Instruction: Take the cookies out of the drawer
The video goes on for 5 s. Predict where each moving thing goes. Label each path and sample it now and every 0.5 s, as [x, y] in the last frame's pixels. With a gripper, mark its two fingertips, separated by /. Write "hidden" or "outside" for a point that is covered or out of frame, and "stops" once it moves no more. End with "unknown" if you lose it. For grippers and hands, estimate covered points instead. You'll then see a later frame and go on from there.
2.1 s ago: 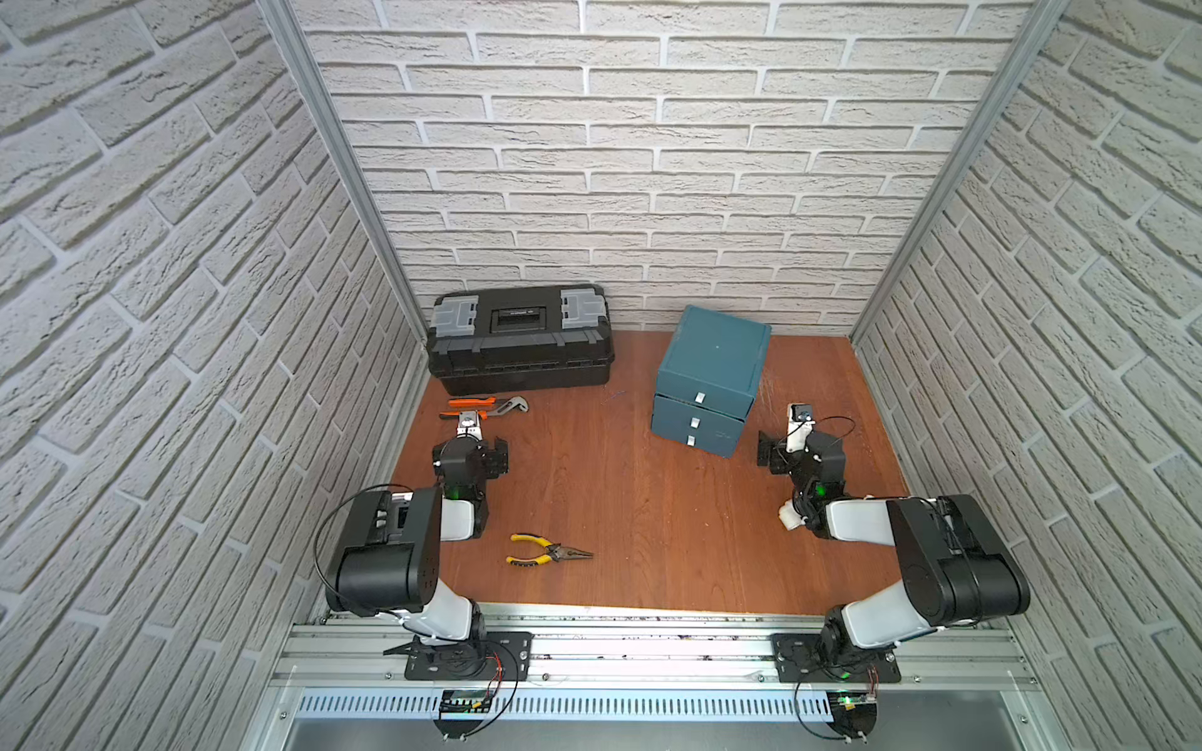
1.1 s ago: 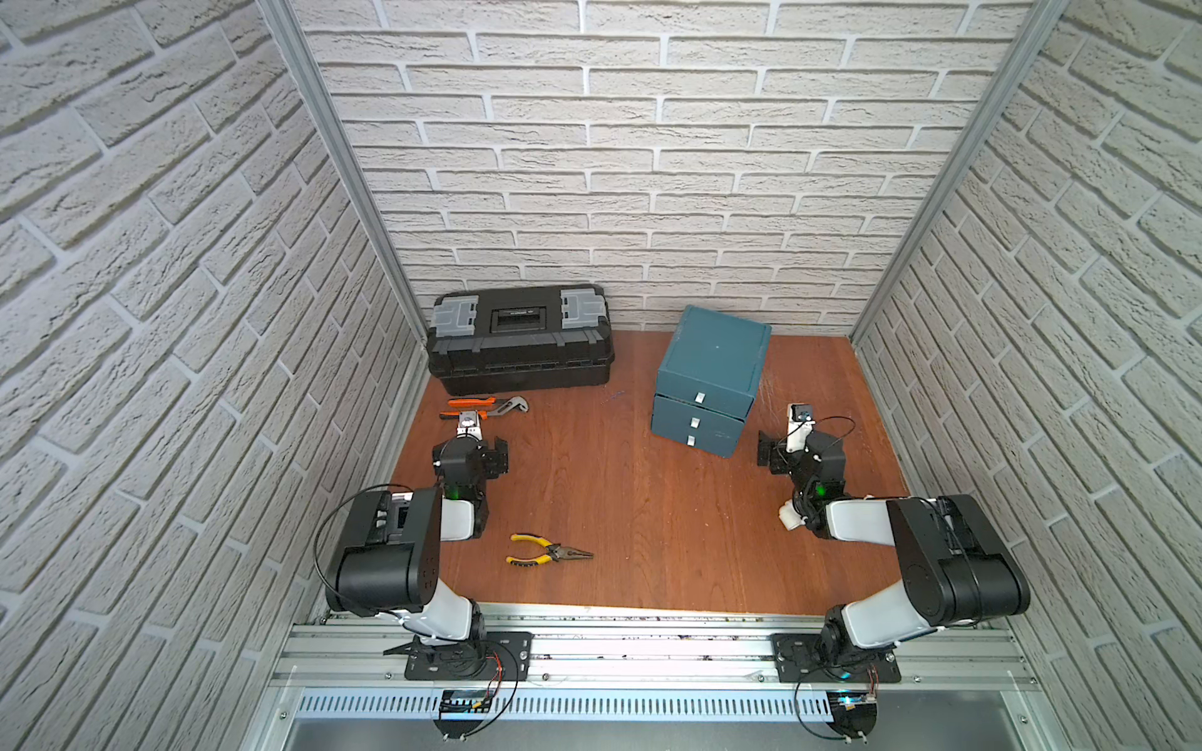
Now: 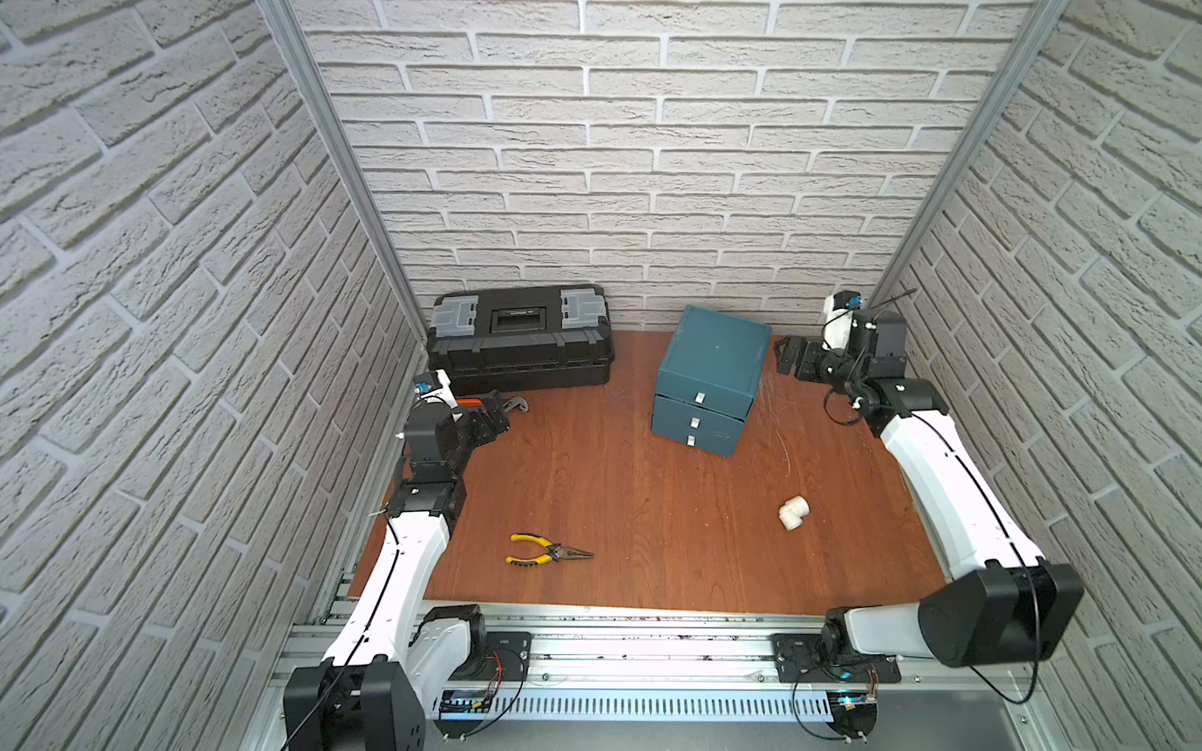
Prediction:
teal drawer with pull tab: [710, 372] [710, 372] [709, 372] [704, 377] [695, 383] [695, 383] [695, 383] [697, 383] [694, 386] [683, 401] [670, 420]
robot's left gripper: [455, 410]/[499, 394] [532, 417]/[570, 405] [555, 426]/[591, 414] [562, 425]/[596, 413] [626, 423]/[651, 413] [657, 417]/[670, 406] [671, 413]/[680, 402] [677, 409]/[678, 406] [675, 411]/[676, 409] [665, 431]/[666, 429] [650, 453]/[651, 452]
robot's right gripper: [777, 346]/[823, 353] [738, 312]/[773, 316] [726, 316]/[759, 316] [725, 332]/[751, 327] [731, 330]/[762, 328] [736, 329]/[772, 326] [738, 347]/[774, 342] [721, 354]/[754, 346] [686, 399]/[716, 383] [677, 414]/[696, 403] [669, 408]/[686, 397]

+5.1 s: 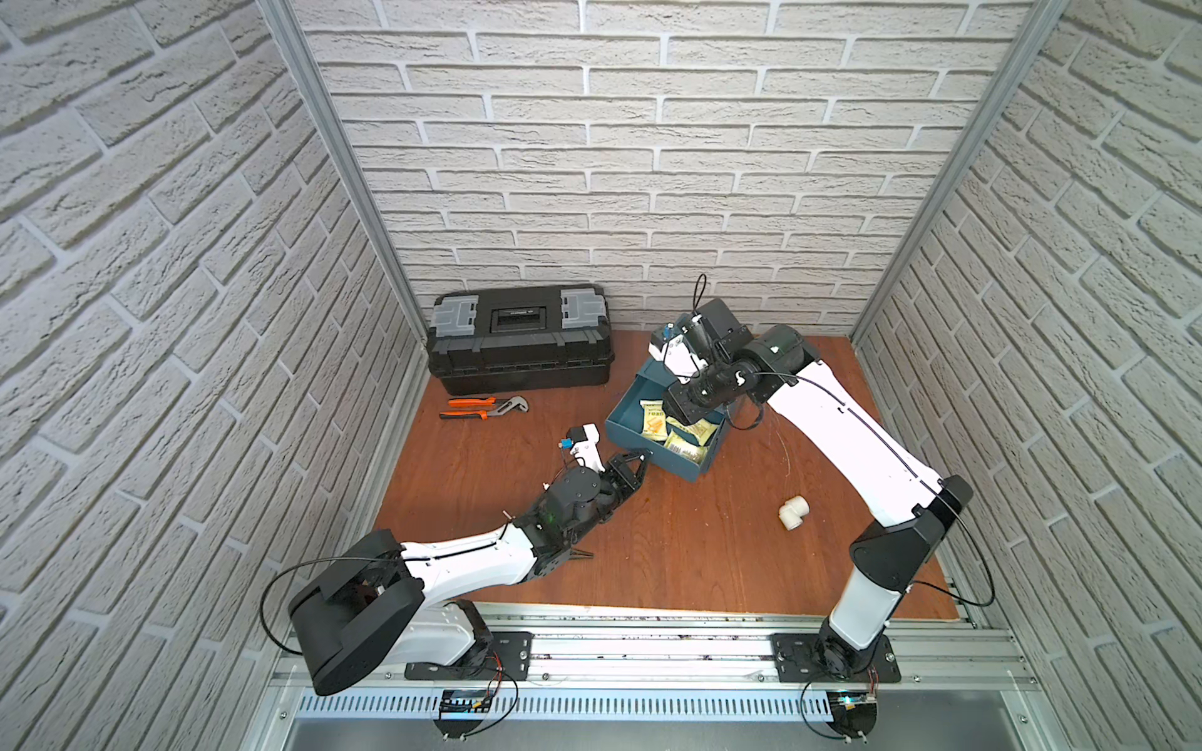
yellow cookie packet: [654, 421] [654, 426] [654, 426] [654, 426] [654, 426] [653, 425] [652, 424] hidden hidden [745, 529] [739, 525]
robot's right gripper: [666, 410]/[684, 398] [640, 425]/[670, 409] [639, 419]/[672, 411] [637, 421]/[664, 418] [639, 418]/[660, 417] [641, 417]/[658, 416] [644, 401]/[663, 400] [708, 415]/[728, 414] [759, 506]/[779, 508] [729, 515]/[746, 518] [726, 515]/[752, 519]

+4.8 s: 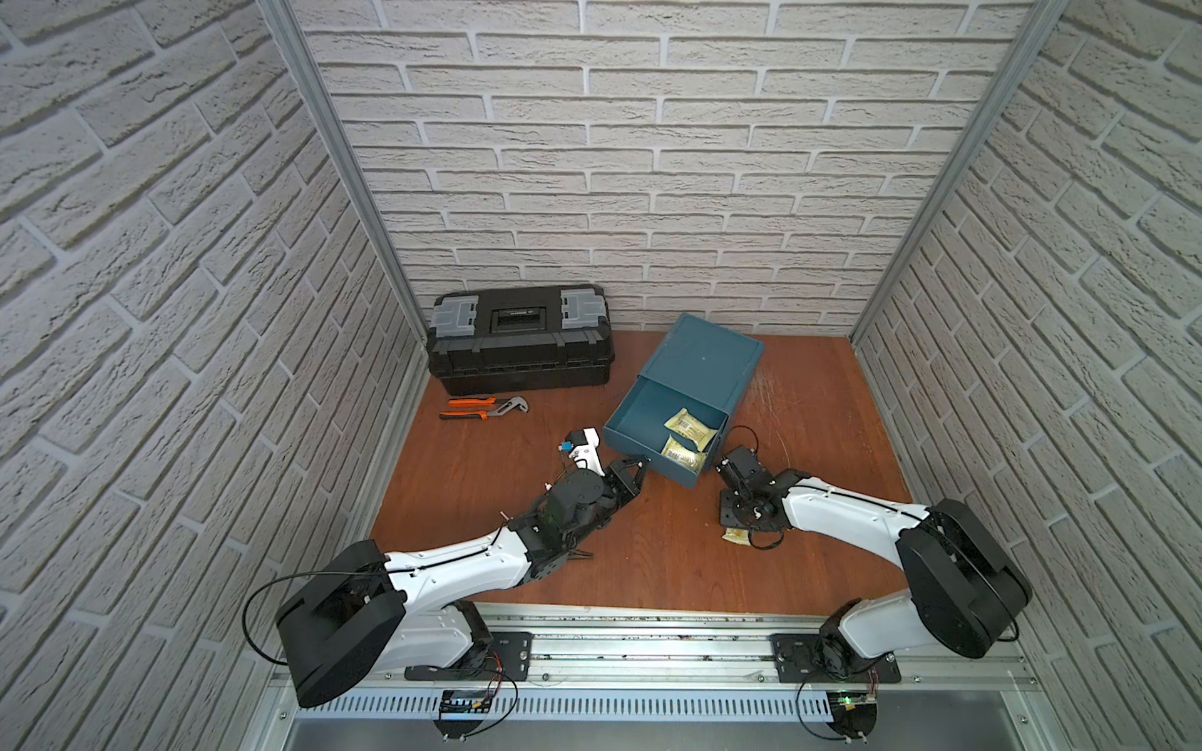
yellow cookie packet: [691, 428] [689, 430] [688, 434] [686, 438] [686, 439] [686, 439] [686, 439] [686, 439] [689, 421] [757, 457] [772, 513]
robot's right gripper: [726, 514]/[746, 517] [740, 481]/[768, 484] [686, 434]/[710, 419] [673, 447]/[695, 424] [678, 447]/[699, 426] [679, 451]/[698, 432] [679, 450]/[695, 435] [679, 448]/[692, 437] [684, 425]/[697, 415] [754, 450]/[769, 445] [760, 511]/[773, 512]

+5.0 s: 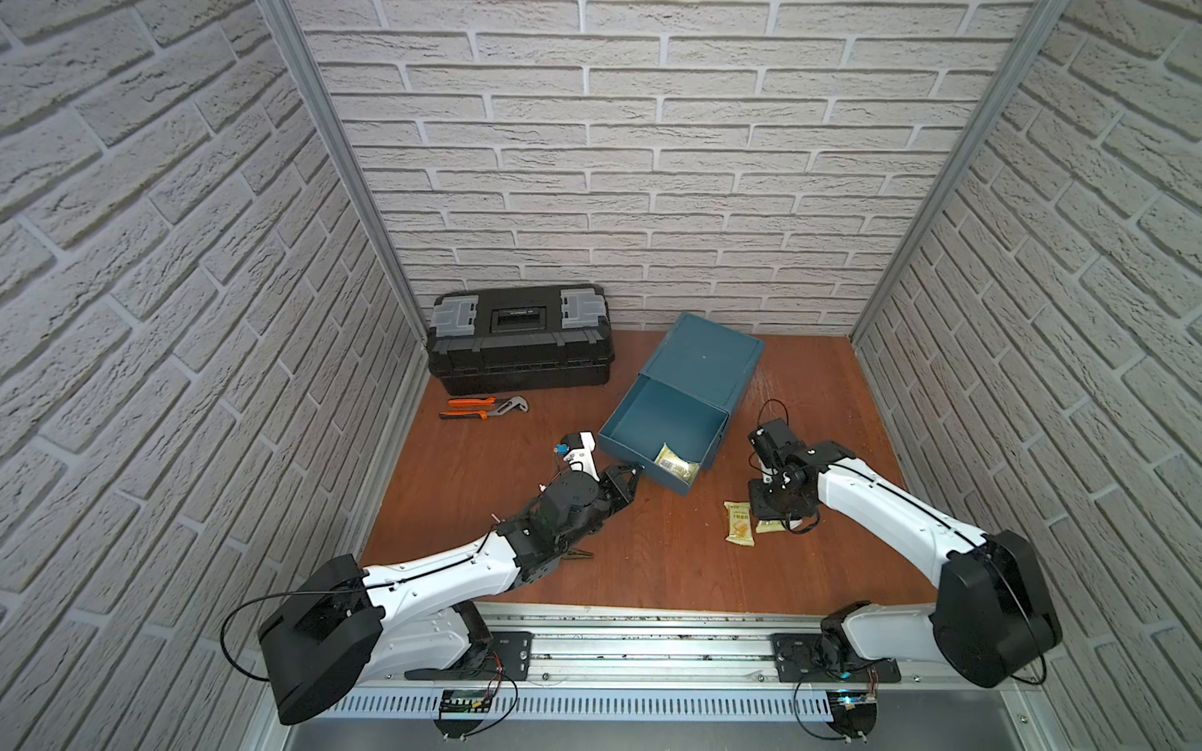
robot's right gripper: [760, 511]/[773, 512] [752, 516]/[772, 518] [760, 482]/[785, 485] [687, 454]/[709, 440] [664, 470]/[684, 452] [672, 457]/[687, 444] [665, 457]/[687, 436] [669, 472]/[688, 449] [675, 464]/[692, 444] [678, 455]/[687, 444] [679, 446]/[689, 436]

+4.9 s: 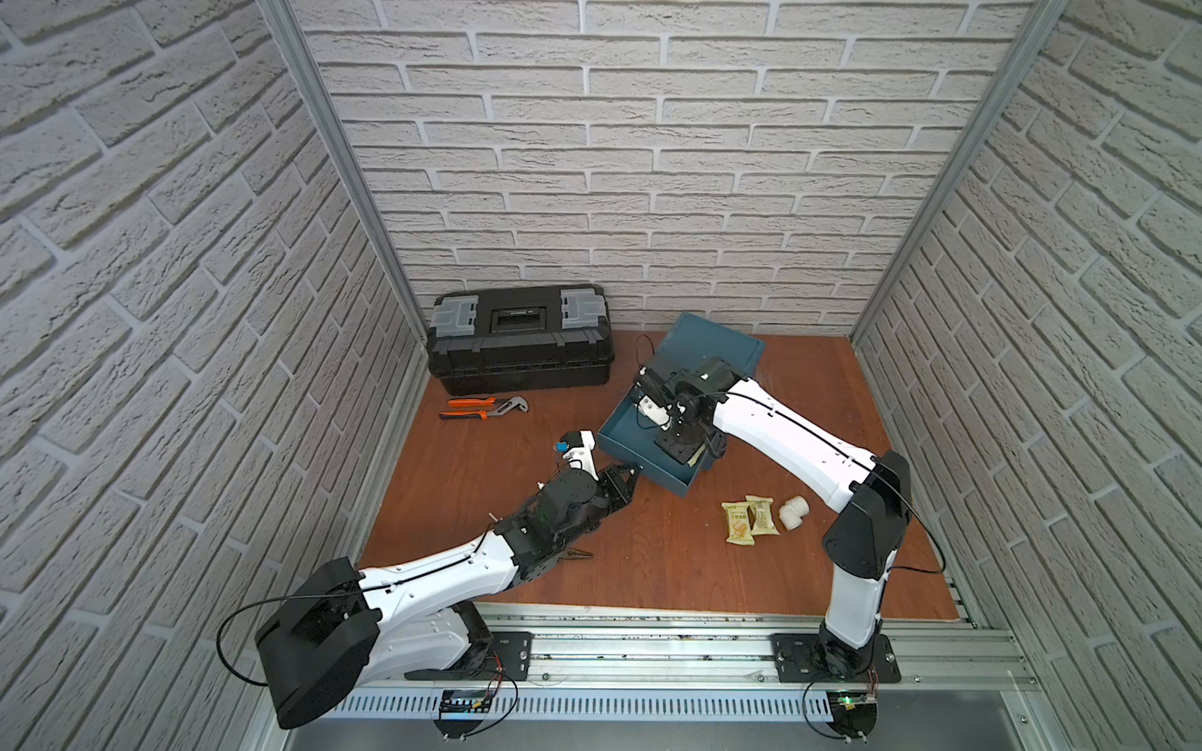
teal drawer with pull tab: [663, 432] [663, 432] [663, 432] [663, 432] [663, 432] [663, 430] [668, 422] [679, 409] [691, 392] [698, 383] [699, 381]
yellow cookie packet: [684, 449] [699, 421] [772, 475] [765, 478] [761, 469] stops
robot's left gripper: [636, 468]/[638, 467] [636, 468]/[638, 467] [636, 467]/[638, 466] [636, 466]/[638, 465] [636, 466]/[638, 465] [637, 463]/[638, 462] [643, 454]/[644, 453] [657, 440]/[659, 439] [670, 418]/[671, 417] [679, 407]/[681, 406] [669, 418]/[681, 409]
robot's right gripper: [679, 449]/[688, 439] [698, 427]/[710, 418] [770, 475]/[784, 475] [756, 478]/[768, 481] [751, 469]/[767, 472] [780, 409]/[799, 412] [713, 376]/[726, 373] [717, 385]/[729, 382] stops

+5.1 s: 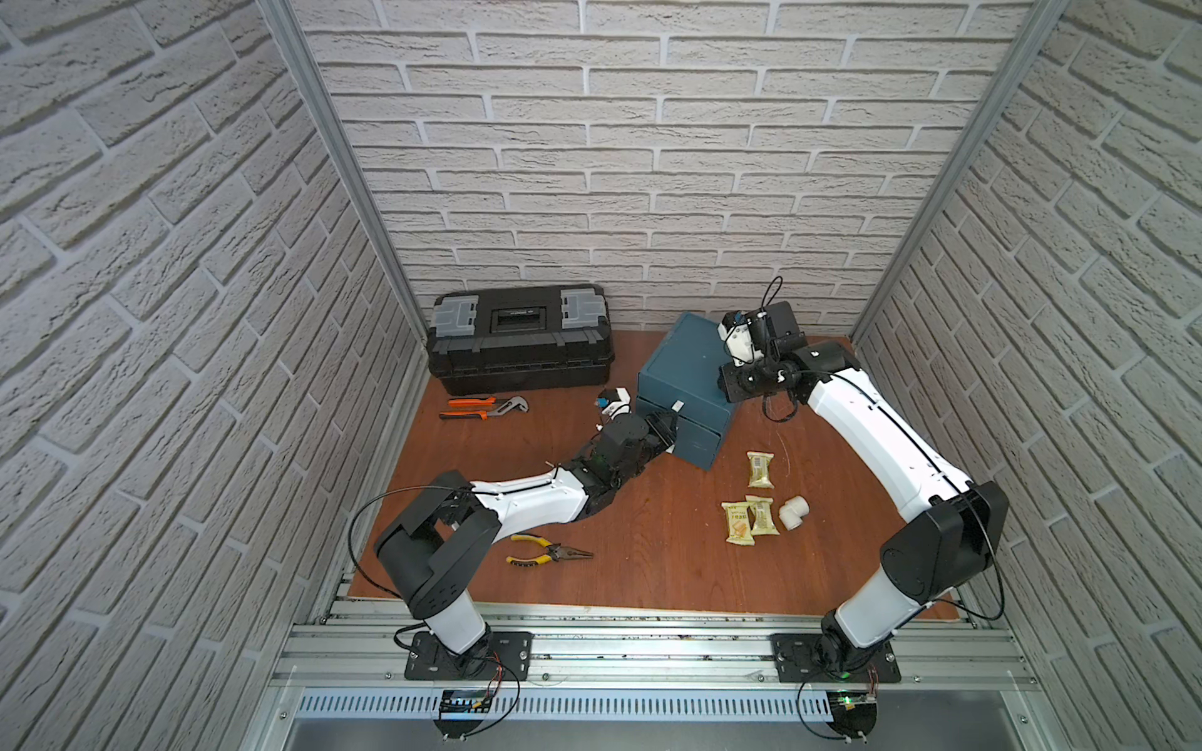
teal drawer with pull tab: [691, 417] [691, 417] [691, 417] [691, 417] [691, 417] [690, 418] [683, 423] [671, 436] [666, 445] [661, 454] [661, 454]
green cookie packet: hidden hidden hidden hidden hidden hidden [657, 415] [646, 432] [639, 441] [631, 451] [631, 451]
robot's left gripper: [660, 426]/[675, 415] [642, 451]/[667, 435] [661, 447]/[677, 435] [669, 437]/[679, 428] [673, 435]/[679, 429] [675, 430]/[677, 429] [666, 445]/[668, 444] [653, 466]/[654, 465] [637, 479]/[639, 478] stops
robot's right gripper: [721, 384]/[731, 382] [717, 368]/[731, 364] [706, 401]/[719, 396] [705, 406]/[718, 402] [704, 408]/[717, 403] [703, 417]/[715, 412] [690, 430]/[702, 423] [682, 437]/[694, 428] [669, 452]/[681, 438] [654, 457]/[669, 440] [628, 458]/[644, 436]

